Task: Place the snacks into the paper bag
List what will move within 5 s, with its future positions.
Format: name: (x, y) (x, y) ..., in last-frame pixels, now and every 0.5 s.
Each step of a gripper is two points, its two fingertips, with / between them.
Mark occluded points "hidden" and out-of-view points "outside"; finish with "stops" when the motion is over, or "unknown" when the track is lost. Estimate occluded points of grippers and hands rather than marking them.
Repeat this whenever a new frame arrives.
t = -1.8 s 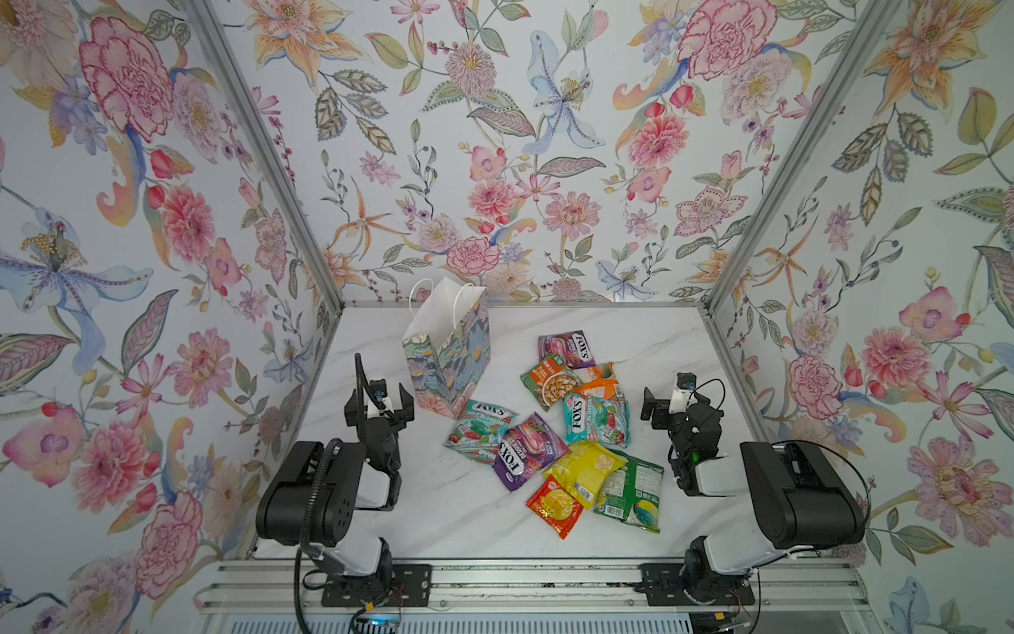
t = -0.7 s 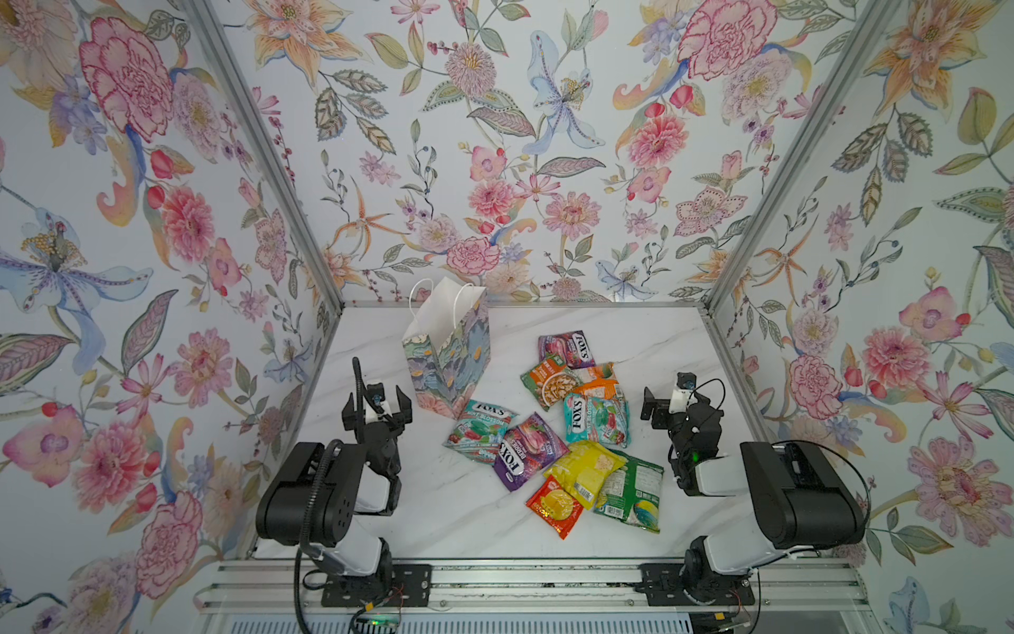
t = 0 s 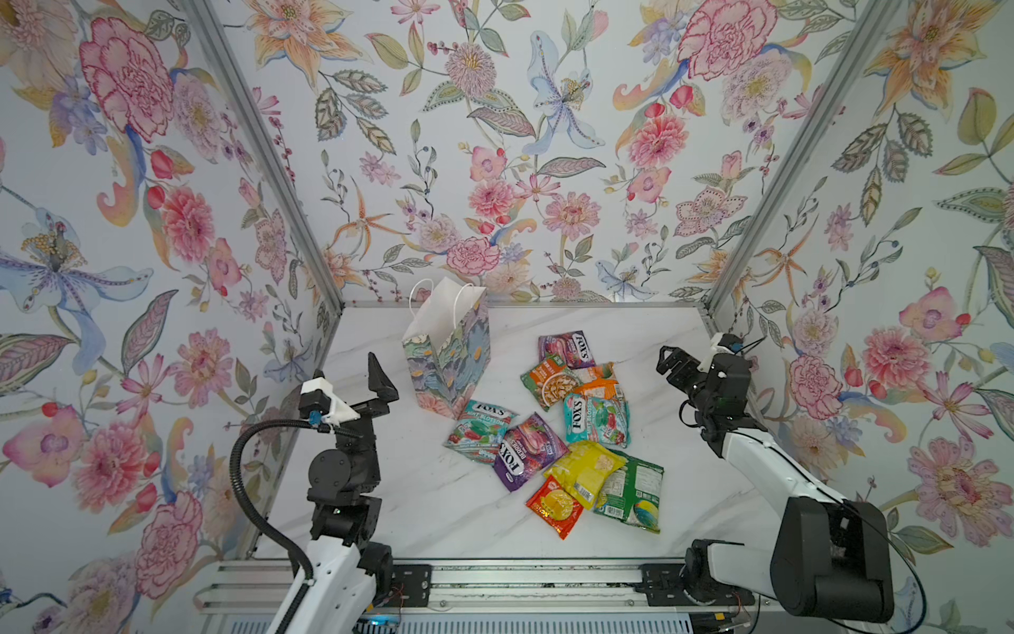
robot's left gripper: (322, 369)/(372, 354) (341, 299)/(394, 294) (386, 276)/(429, 283) (395, 307)/(425, 313) (397, 311)/(422, 316) (405, 318)/(420, 321) (415, 324)/(415, 324) (404, 338)/(404, 338) (406, 343)/(406, 343) stops
robot's right gripper: (663, 348)/(691, 367) (638, 356)/(667, 373) (633, 361)/(662, 378) (629, 365)/(657, 382) (627, 366)/(654, 383) (626, 365)/(653, 383) (626, 365)/(652, 383) (616, 373)/(641, 389) (607, 429)/(631, 443) (598, 463)/(617, 477) (602, 454)/(602, 455)

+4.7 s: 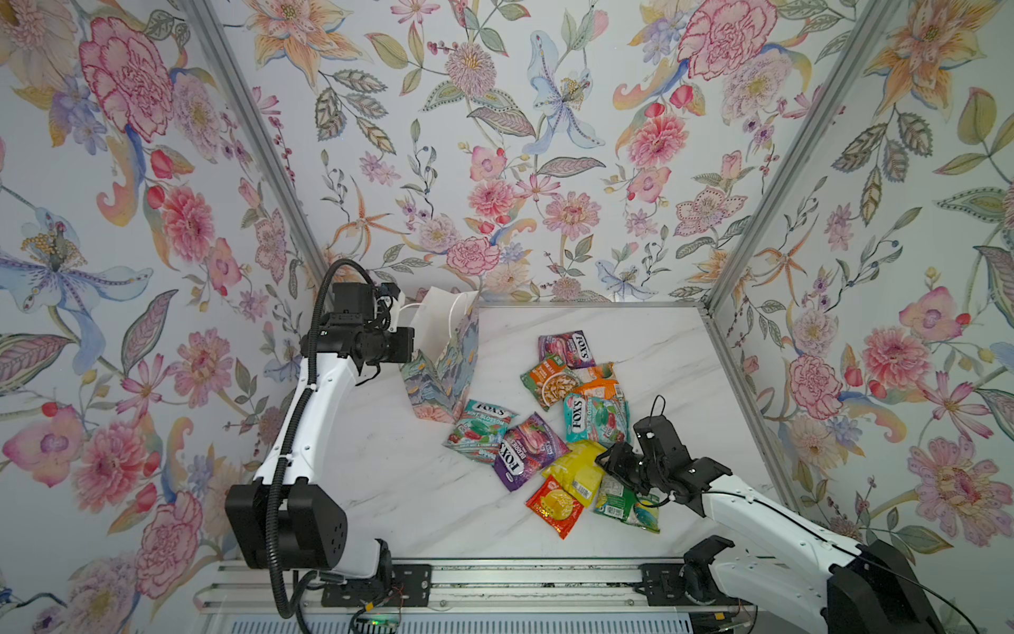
yellow snack bag: (583, 471) (587, 440) (568, 379) (520, 309) (466, 261) (456, 298) (461, 305) (456, 285) (458, 288) (456, 286) (450, 286)
robot's right gripper: (597, 460)/(610, 471) (603, 430)/(603, 431) (590, 367)/(591, 367) (538, 295)/(538, 295) (473, 248)/(474, 248) (465, 291)/(465, 291) (474, 296)/(474, 295) (466, 270)/(466, 270) (465, 280)/(465, 280) stops

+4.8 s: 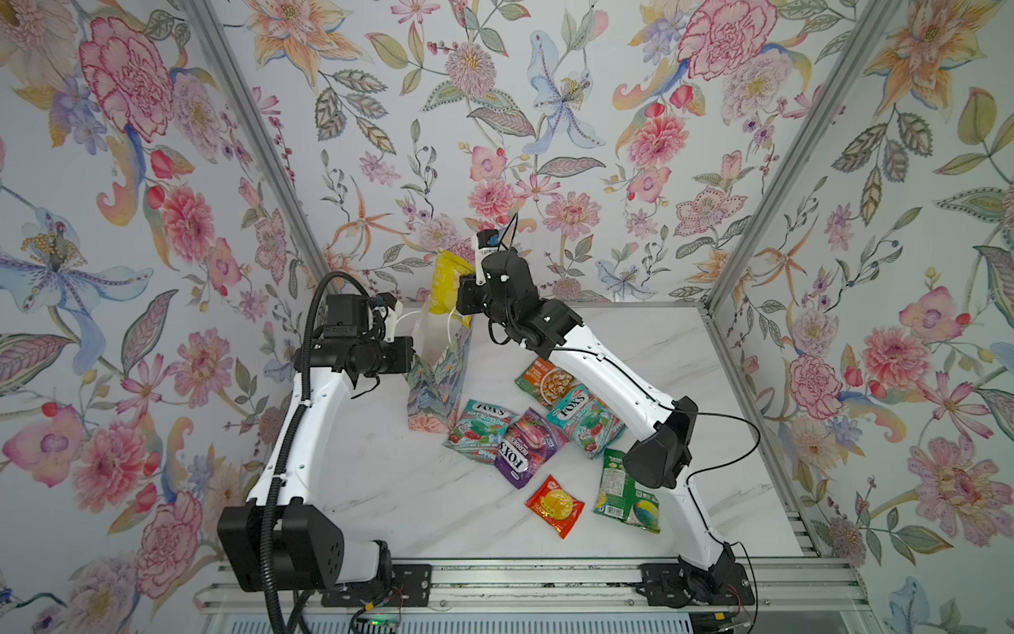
yellow snack bag: (452, 287) (448, 285) (448, 290) (447, 295) (449, 288) (453, 277) (459, 270) (447, 265) (422, 275) (426, 309) (430, 301)
robot's right gripper: (461, 278)/(462, 278) (455, 277)/(456, 277) (445, 285)/(445, 285) (444, 291)/(445, 291) (457, 282)/(457, 282) (459, 276)/(460, 276) (465, 262)/(466, 262) (471, 264)/(471, 264) (430, 268)/(431, 268) (432, 311)/(433, 311) (440, 305)/(440, 304)

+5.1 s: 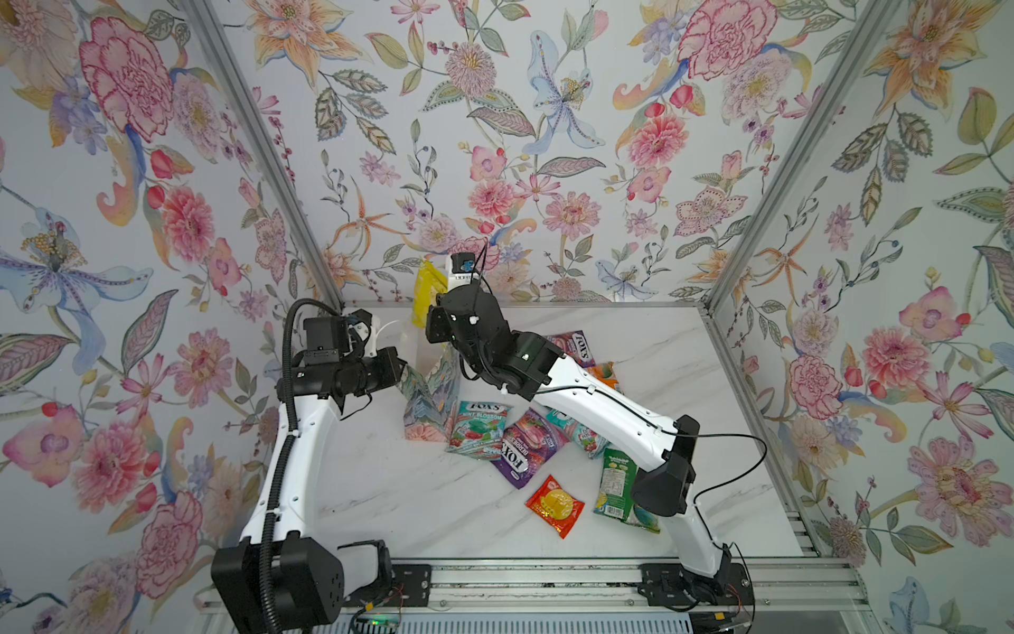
yellow snack bag: (431, 298) (425, 302) (437, 300) (444, 301) (438, 303) (433, 358) hidden hidden hidden hidden hidden
robot's left gripper: (405, 365)/(405, 365) (405, 365)/(406, 365) (405, 365)/(405, 365) (405, 364)/(406, 364) (407, 364)/(407, 364) (407, 364)/(407, 364) (406, 364)/(407, 364) (392, 357)/(402, 354) (383, 355)/(403, 351) (385, 347)/(400, 344) (387, 345)/(395, 344)
robot's right gripper: (437, 297)/(438, 297) (433, 300)/(434, 300) (448, 310)/(449, 310) (455, 304)/(456, 304) (447, 306)/(447, 306) (434, 306)/(453, 307) (462, 288)/(490, 287) (549, 385)/(571, 387) (562, 405)/(580, 410) (560, 422)/(576, 427) (569, 456)/(585, 460)

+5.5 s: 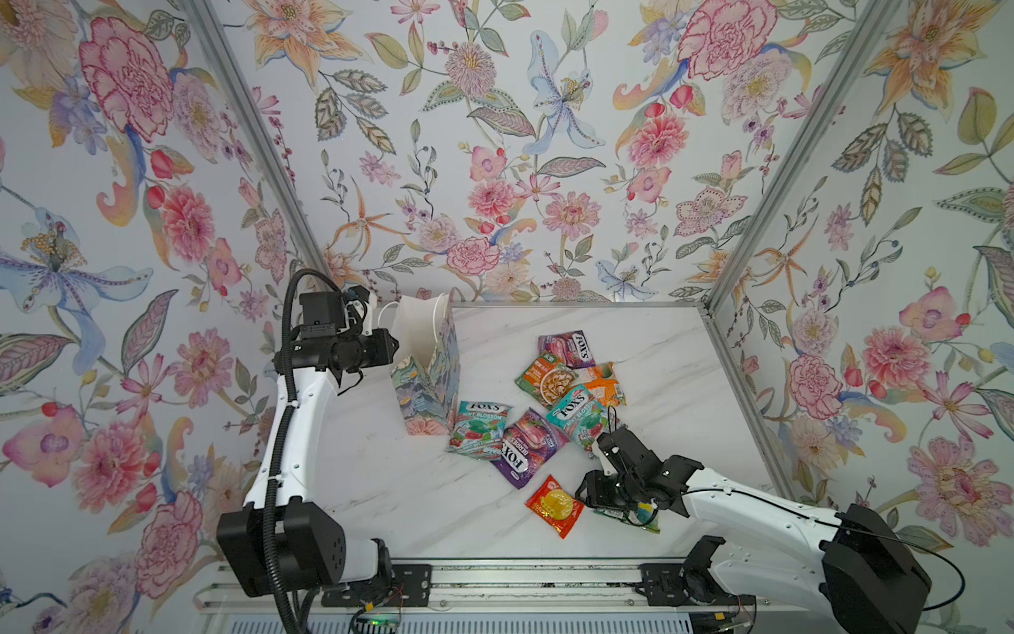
small red and yellow snack packet: (555, 506) (555, 506) (555, 496) (547, 431) (510, 330) (454, 260) (428, 277) (423, 295) (427, 309) hidden hidden
robot's right gripper: (577, 497)/(593, 500) (573, 502)/(588, 506) (574, 499)/(574, 499) (565, 434)/(566, 434) (517, 326)/(518, 326) (458, 253)/(459, 253) (431, 284)/(432, 284) (427, 299)/(427, 298) (429, 309)/(430, 309) (423, 318)/(434, 316) (439, 305)/(450, 302)

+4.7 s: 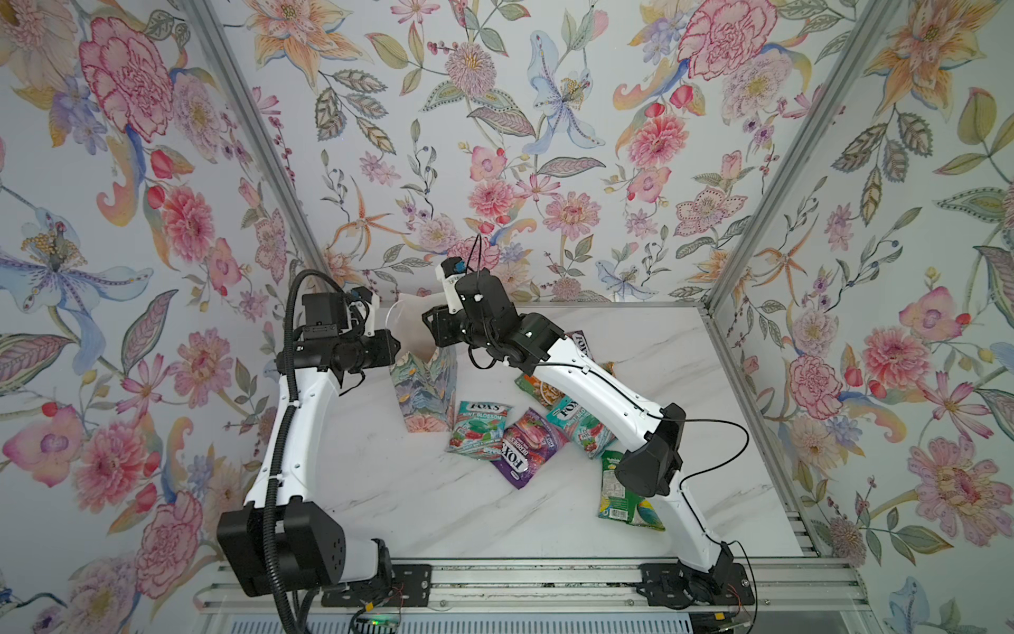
green snack bag: (631, 490) (631, 490) (631, 490) (631, 490) (627, 489) (610, 485) (596, 482) (582, 479) (578, 479) (595, 461) (553, 389)
robot's right gripper: (423, 316)/(434, 314) (468, 307)/(479, 304) (577, 389)/(587, 391) (629, 458)/(657, 471) (637, 481)/(670, 500) (614, 479)/(637, 495) (584, 452)/(606, 464) (599, 476)/(617, 488) (594, 479)/(598, 482) (596, 451)/(596, 451) (557, 386)/(557, 386)

